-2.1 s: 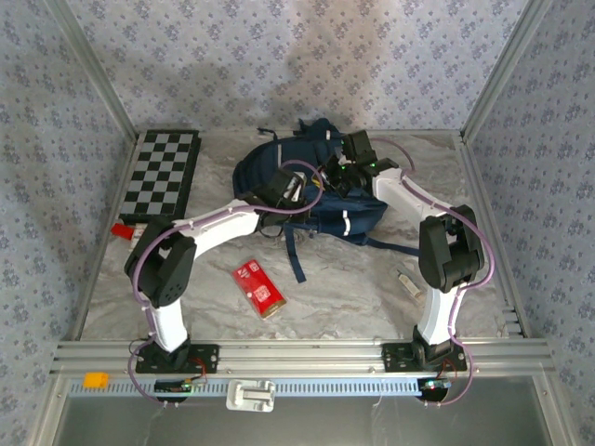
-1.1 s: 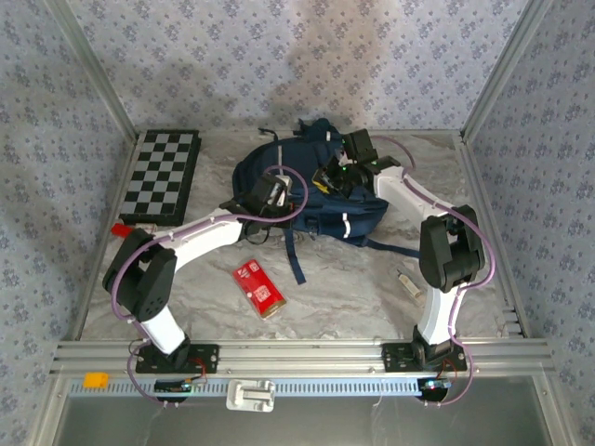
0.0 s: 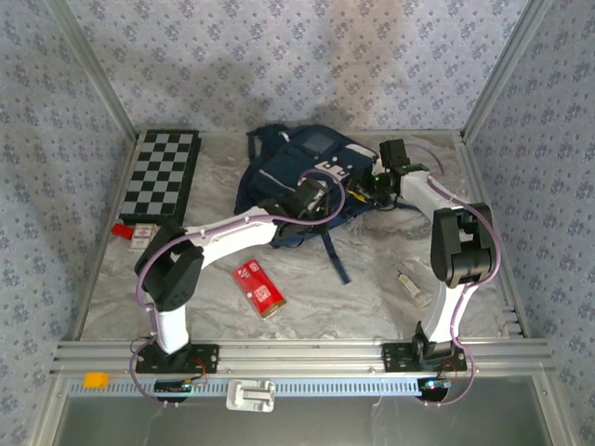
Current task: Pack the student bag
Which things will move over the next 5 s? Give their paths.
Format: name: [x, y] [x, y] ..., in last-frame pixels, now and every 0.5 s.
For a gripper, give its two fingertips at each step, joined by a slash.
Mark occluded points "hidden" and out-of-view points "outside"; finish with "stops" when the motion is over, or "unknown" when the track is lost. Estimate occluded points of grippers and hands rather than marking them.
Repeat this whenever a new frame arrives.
robot's left gripper: [322, 219]/[322, 219] [323, 221]/[323, 221] [302, 228]/[302, 228] [309, 224]/[309, 224] [318, 227]/[318, 227] [284, 204]/[293, 203] [271, 221]/[275, 220] [272, 223]/[275, 222] [271, 220]/[281, 218] [280, 214]/[294, 215] [291, 212]/[294, 212]
robot's right gripper: [350, 190]/[355, 194] [327, 205]/[334, 213] [336, 205]/[336, 205] [345, 181]/[348, 183] [329, 199]/[338, 207] [324, 196]/[330, 202] [315, 195]/[323, 202] [318, 199]/[318, 199] [319, 184]/[319, 184] [320, 181]/[320, 182] [322, 177]/[322, 178]

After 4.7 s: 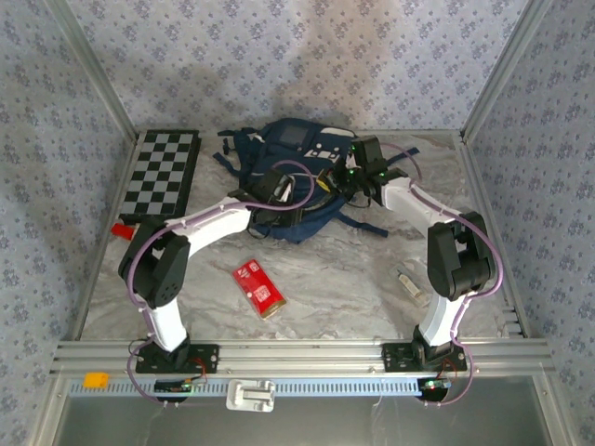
navy blue backpack: [299, 176] [299, 175] [299, 175] [300, 175] [301, 174] [305, 173] [313, 173] stops
robot's left gripper: [281, 212]/[295, 214] [295, 211]/[295, 211] stops
robot's right gripper: [320, 180]/[320, 180] [326, 176]/[326, 176] [338, 166]/[338, 166] [317, 197]/[324, 209] [309, 196]/[317, 210] [326, 197]/[326, 197] [359, 177]/[359, 178] [344, 177]/[354, 194] [327, 192]/[340, 213] [317, 192]/[324, 203] [322, 190]/[322, 191]

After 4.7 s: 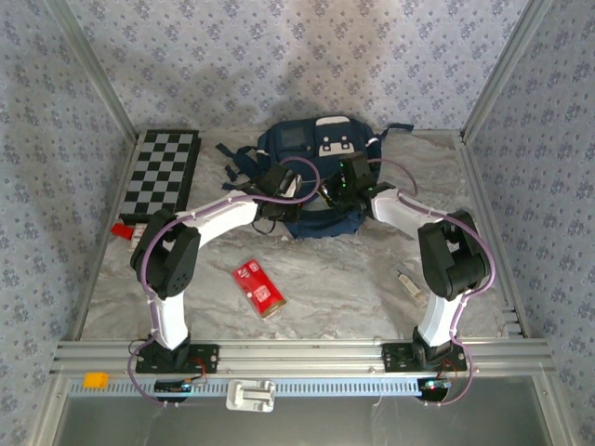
flat red packet: [258, 288] [258, 288] [258, 288] [258, 288] [258, 288] [258, 288] [258, 288] [258, 288] [253, 291] [254, 287] [311, 236]
robot's left gripper: [294, 214]/[294, 214] [288, 211]/[288, 211] [278, 199]/[278, 199] [269, 192]/[269, 192] [251, 194]/[263, 193] [238, 232]/[252, 228] [231, 284]/[244, 277] [236, 291]/[240, 289] [236, 291]/[238, 290] [234, 289]/[239, 286] [235, 229]/[253, 227]
robot's right gripper: [320, 190]/[322, 192] [327, 187]/[327, 187] [340, 189]/[341, 189] [344, 189]/[344, 190] [345, 186]/[355, 199] [313, 239]/[337, 246] [270, 292]/[291, 292] [265, 293]/[285, 294] [249, 294]/[264, 295] [261, 289]/[261, 289] [318, 243]/[318, 243]

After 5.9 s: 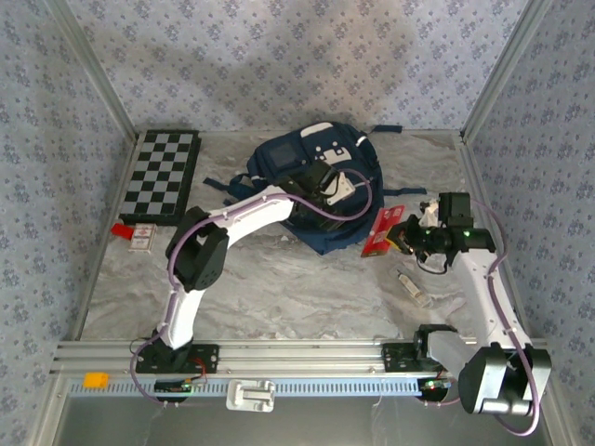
flat red packet: [382, 231] [376, 227] [356, 212] [325, 186] [312, 175] hidden hidden hidden hidden hidden hidden
robot's left gripper: [322, 198]/[336, 217] [327, 199]/[327, 199] [319, 151]/[319, 151] [319, 153]/[319, 153] [316, 151]/[316, 151] [315, 169]/[321, 171] [255, 178]/[269, 169] [253, 184]/[263, 174] [262, 180]/[269, 173] [266, 182]/[272, 177] [271, 179]/[271, 179]
robot's right gripper: [386, 237]/[386, 237] [385, 236]/[385, 236] [358, 224]/[358, 224] [331, 189]/[331, 189] [313, 178]/[323, 185] [342, 191]/[356, 200] [324, 215]/[339, 222] [321, 220]/[336, 227] [324, 222]/[339, 229] [327, 221]/[342, 229] [331, 219]/[346, 227]

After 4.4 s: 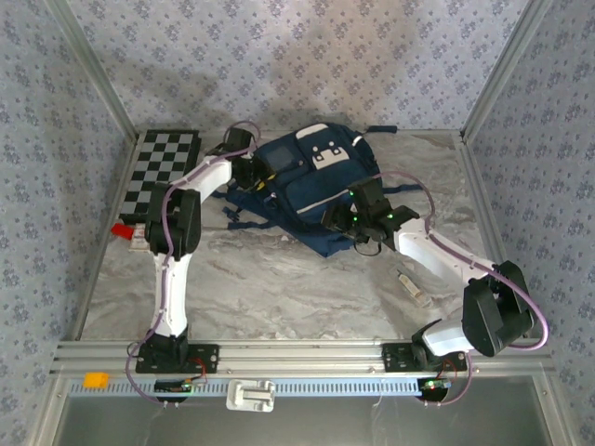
robot's left gripper: [265, 184]/[271, 177] [271, 179]/[271, 179] [269, 193]/[269, 193] [269, 198]/[269, 198] [274, 194]/[274, 194] [274, 192]/[274, 192] [272, 193]/[272, 193] [272, 193]/[272, 193] [272, 193]/[272, 193] [270, 194]/[270, 194] [266, 193]/[266, 193]
robot's right gripper: [327, 221]/[342, 229] [331, 220]/[345, 228] [336, 206]/[351, 214] [327, 200]/[350, 205] [291, 210]/[312, 212] [287, 202]/[300, 202] [302, 211]/[313, 211] [294, 213]/[307, 212] [295, 214]/[303, 212] [296, 217]/[298, 216] [313, 230]/[315, 229]

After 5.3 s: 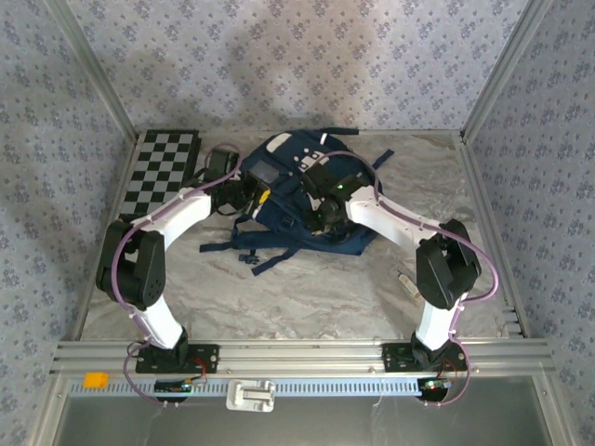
robot's left gripper: [266, 193]/[266, 193] [259, 189]/[259, 189] [260, 188]/[260, 188] [261, 186]/[261, 186] [261, 185]/[261, 185] [261, 186]/[261, 186] [257, 189]/[257, 189] [255, 171]/[255, 171] [254, 208]/[260, 196] [280, 213]/[283, 205] [283, 216]/[284, 213]
robot's right gripper: [317, 229]/[321, 228] [314, 237]/[327, 238] [306, 232]/[319, 238] [296, 228]/[308, 234] [301, 225]/[307, 228] [301, 223]/[303, 224] [307, 225]/[307, 225] [307, 227]/[307, 227] [297, 228]/[297, 228] stops

